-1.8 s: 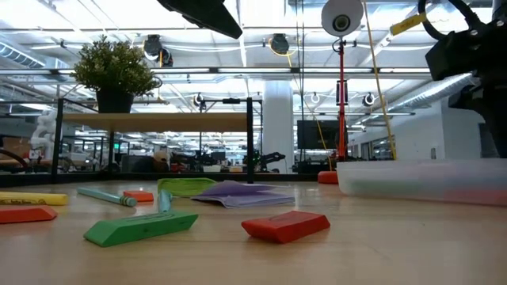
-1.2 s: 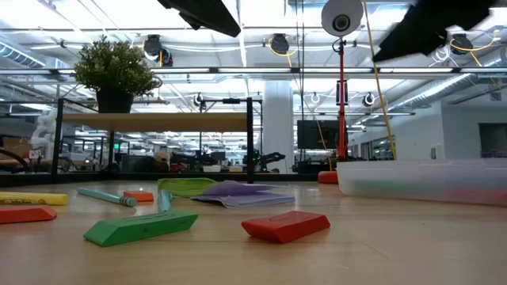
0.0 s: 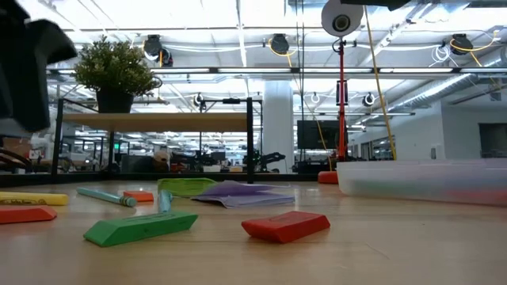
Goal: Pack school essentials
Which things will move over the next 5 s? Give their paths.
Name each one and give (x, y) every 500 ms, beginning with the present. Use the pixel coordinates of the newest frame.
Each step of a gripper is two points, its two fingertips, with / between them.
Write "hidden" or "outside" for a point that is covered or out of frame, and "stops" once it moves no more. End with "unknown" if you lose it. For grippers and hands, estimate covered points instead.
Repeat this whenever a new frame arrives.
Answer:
dark pencil with pink eraser cap: hidden hidden hidden hidden hidden (106, 40) (175, 40) (262, 40) (292, 57) (278, 72) (275, 75)
robot's left gripper: (50, 132)/(15, 123) (40, 188)/(5, 202) outside outside outside (64, 52)/(59, 50) (257, 14)/(256, 13) (306, 10)/(305, 10) (295, 57)/(295, 57) (277, 76)/(277, 76) (275, 78)/(274, 78)
robot's right gripper: outside outside outside outside outside outside outside outside outside (320, 43)/(320, 47) (315, 53)/(315, 55)

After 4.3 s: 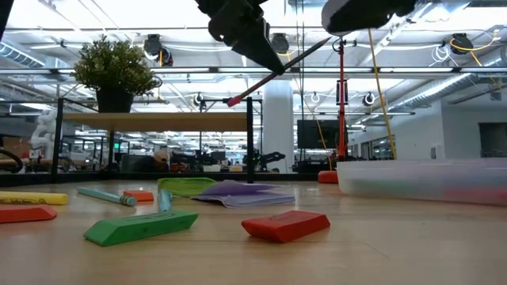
dark pencil with pink eraser cap: (279, 71) (276, 74) (274, 76) (273, 76) (274, 74) (342, 70) (417, 70) (410, 112) (414, 141) (418, 171) (420, 185)
robot's left gripper: (281, 72)/(281, 72) (275, 78)/(274, 78) (275, 77)/(275, 77) (275, 77)/(275, 77) (277, 65)/(275, 65) (236, 40)/(232, 33) (212, 32)/(207, 20) (215, 18)/(209, 4) (218, 17)/(213, 3) (217, 17)/(212, 3) (165, 56)/(148, 46)
robot's right gripper: (331, 22)/(329, 30) (317, 50)/(316, 53) (306, 49)/(306, 50) (305, 49)/(305, 50) (312, 43)/(312, 44) (389, 26)/(388, 27) (463, 28)/(460, 30) (449, 75)/(447, 76) (475, 85)/(464, 93) (497, 83)/(475, 101) outside/(419, 17)

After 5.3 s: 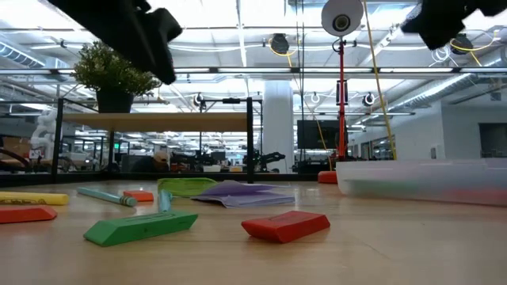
dark pencil with pink eraser cap: (420, 185) (420, 185) (420, 185) (421, 182) (433, 164) (437, 159) (436, 170) hidden hidden hidden hidden
robot's left gripper: (174, 82)/(154, 72) (201, 68)/(186, 59) (202, 68)/(186, 59) (208, 66)/(194, 58) (208, 65)/(195, 57) (214, 60)/(201, 51) (214, 60)/(202, 51) (214, 61)/(201, 53) (180, 105)/(159, 103) (179, 167)/(142, 177) (185, 201)/(160, 209)
robot's right gripper: (425, 10)/(407, 30) (443, 139)/(429, 143) (447, 163)/(436, 166) (447, 181)/(440, 180) (441, 161)/(440, 161) (441, 160)/(440, 161) (446, 172)/(446, 172) (447, 165)/(446, 167) (425, 112)/(423, 120) (407, 74)/(401, 86) (402, 77)/(397, 87)

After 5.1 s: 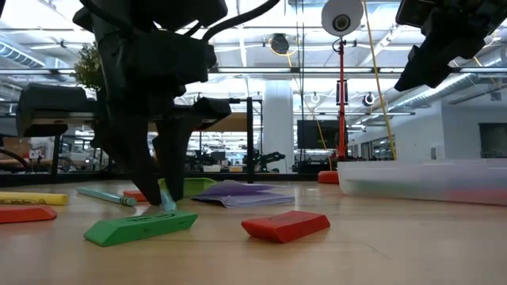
light blue pen: (167, 201) (178, 198) (204, 194) (236, 190) (245, 190) (246, 191) (246, 191) (246, 191) (262, 192) (279, 184) (299, 130)
teal pencil with metal ferrule: (106, 196) (84, 199) (82, 199) (86, 199) stops
small orange eraser: (139, 196) (123, 197) stops
robot's left gripper: (179, 208)/(162, 214) (177, 205)/(172, 206) (199, 116)/(197, 117) (221, 96)/(220, 96) (207, 125)/(202, 126) (185, 122)/(180, 123) (174, 117)/(169, 120) (184, 121)/(180, 123) stops
robot's right gripper: (402, 77)/(397, 87) (390, 61)/(384, 72) (346, 29)/(342, 40) (290, 59)/(291, 62) (290, 97)/(293, 102) (233, 123)/(250, 146) (246, 141)/(269, 155) (232, 184)/(255, 193) (251, 194)/(261, 196) (253, 190)/(255, 190) (256, 123)/(257, 124)

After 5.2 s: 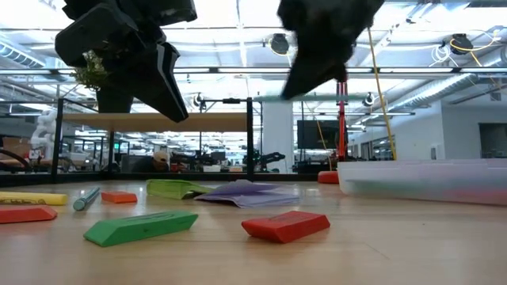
light blue pen: (311, 98) (389, 84) (429, 130) (452, 160) hidden hidden hidden hidden hidden hidden hidden
teal pencil with metal ferrule: (86, 199) (86, 199) (86, 199) (86, 199) (86, 199) (86, 199) (86, 199) (86, 199) (90, 198) (96, 198) (103, 191)
robot's left gripper: (187, 118)/(184, 120) (190, 115)/(187, 117) (193, 111)/(189, 111) (196, 108)/(192, 108) (181, 113)/(176, 114) (91, 144)/(71, 146) (96, 156)/(75, 158) (115, 178)/(95, 182) (108, 193)/(75, 201) (96, 202)/(82, 203) (93, 201)/(86, 202)
robot's right gripper: (286, 97)/(287, 99) (369, 75)/(369, 76) (410, 140)/(409, 141) (411, 163)/(411, 164) (406, 158)/(406, 159) (392, 117)/(392, 125) (386, 103)/(383, 113) (385, 95)/(381, 107) stops

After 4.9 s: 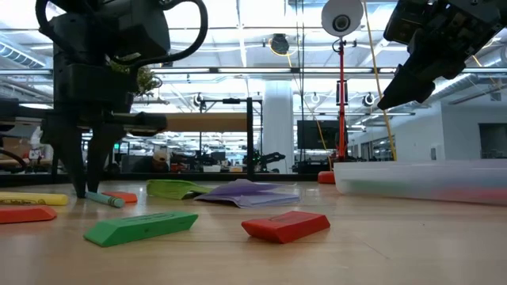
teal pencil with metal ferrule: (100, 198) (117, 163) (210, 70) (287, 9) hidden hidden hidden hidden (360, 0) (356, 19) (351, 44)
robot's left gripper: (93, 202)/(88, 203) (108, 176)/(101, 177) (200, 83)/(196, 83) outside outside outside outside outside outside outside (227, 31)/(225, 15)
robot's right gripper: (385, 94)/(380, 105) (368, 70)/(363, 83) (354, 47)/(349, 61) (332, 17)/(328, 29) outside outside outside outside outside (348, 9)/(348, 11) (416, 95)/(415, 96)

